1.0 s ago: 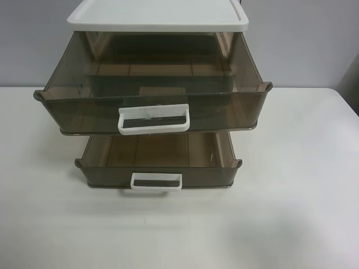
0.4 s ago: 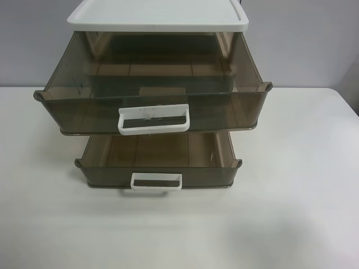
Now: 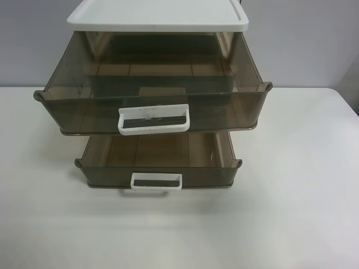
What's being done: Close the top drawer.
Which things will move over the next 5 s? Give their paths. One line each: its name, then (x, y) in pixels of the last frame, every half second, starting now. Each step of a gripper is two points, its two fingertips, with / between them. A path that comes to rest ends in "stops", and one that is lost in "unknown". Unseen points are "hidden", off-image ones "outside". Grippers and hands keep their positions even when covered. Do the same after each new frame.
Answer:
translucent brown drawer with white handle: (155, 87) (155, 87) (155, 87) (155, 86) (154, 77) (155, 61) (158, 50) (160, 43) stops
black robot gripper: outside (227, 125)/(236, 139) (126, 205)/(150, 218) (92, 244)/(114, 253) (108, 210)/(124, 217) (121, 160)/(134, 167) (125, 125)/(136, 132) (129, 101)/(139, 108) (153, 83)/(162, 93) (229, 83)/(239, 95) (355, 129)/(358, 137)

